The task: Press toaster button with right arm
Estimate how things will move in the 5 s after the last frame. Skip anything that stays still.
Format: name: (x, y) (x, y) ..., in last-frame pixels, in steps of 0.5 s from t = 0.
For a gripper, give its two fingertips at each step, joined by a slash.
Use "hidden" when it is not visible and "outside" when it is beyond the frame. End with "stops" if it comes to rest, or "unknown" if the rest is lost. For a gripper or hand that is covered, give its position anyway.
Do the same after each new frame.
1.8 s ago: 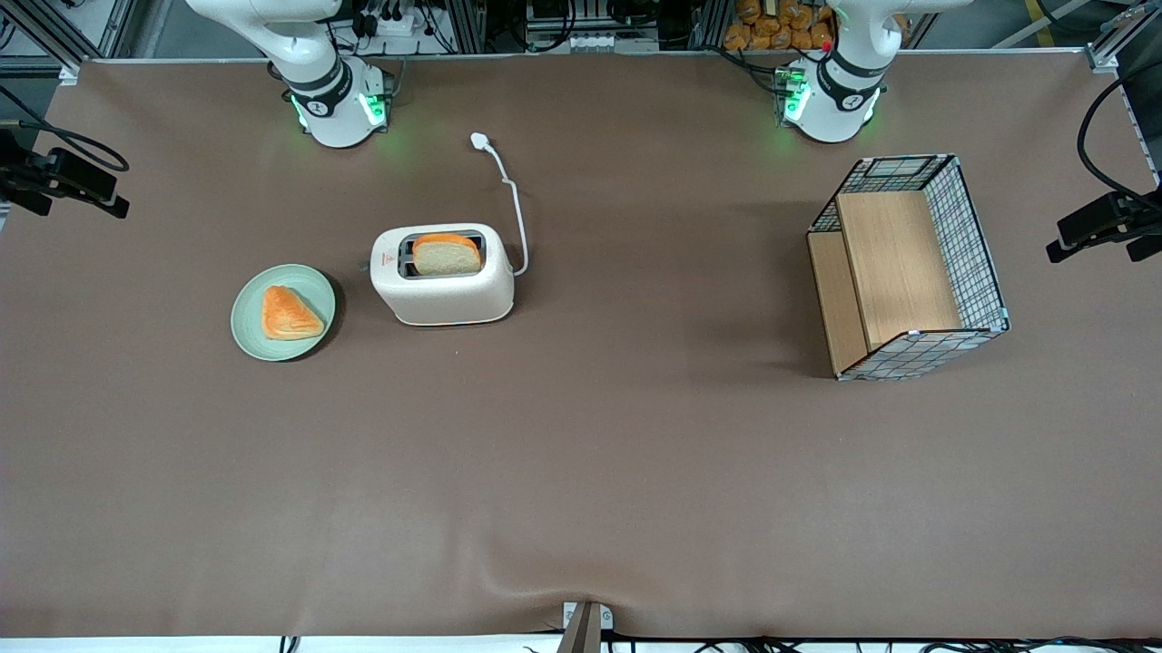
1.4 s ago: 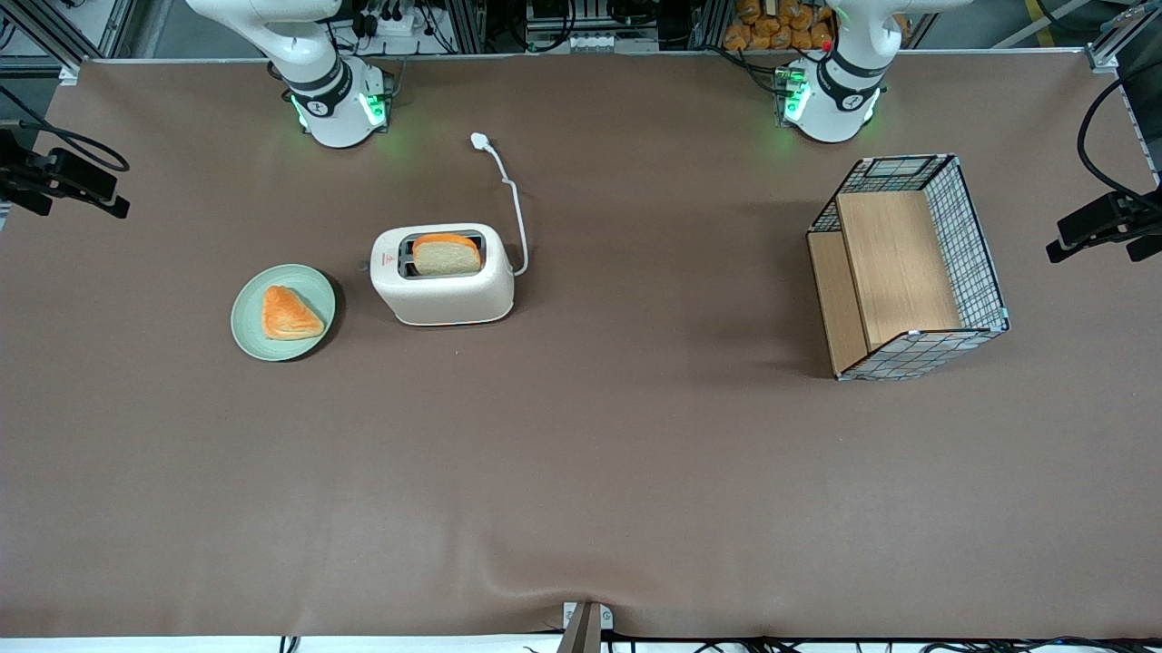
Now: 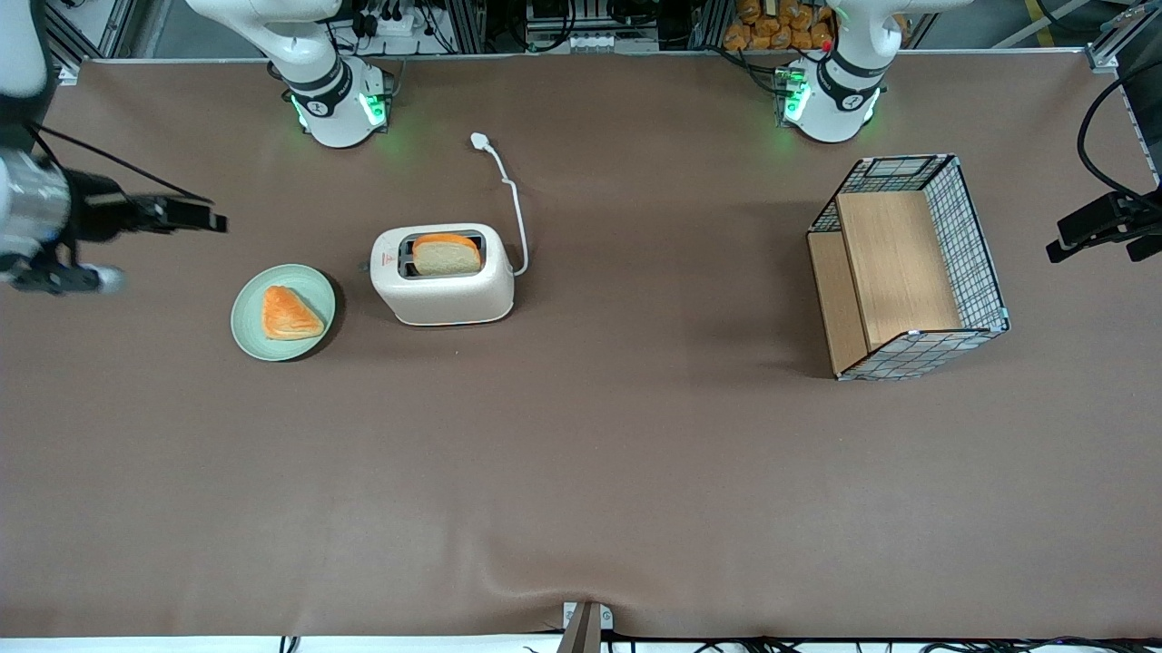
gripper: (175, 227)/(226, 225) (259, 254)/(304, 251) (291, 245)/(317, 243) (317, 249)/(317, 249) (334, 255)/(335, 255) (348, 262)/(349, 262) (357, 262)/(357, 262) (361, 265)/(361, 265) (364, 270)/(365, 270) stops

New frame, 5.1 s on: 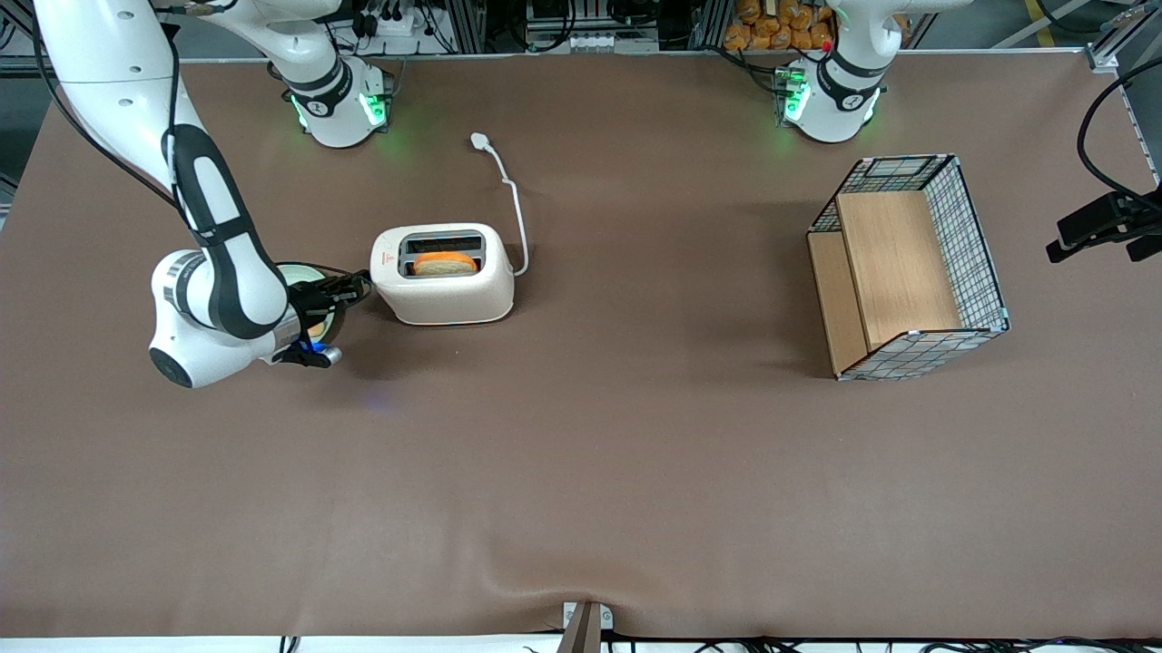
gripper: (368, 274)/(368, 274) (346, 281)/(354, 281) (280, 299)/(316, 297) (218, 327)/(267, 321) (187, 348)/(243, 341) (100, 309)/(163, 306) (57, 265)/(126, 262) (31, 222)/(104, 222) (35, 208)/(104, 214) stops

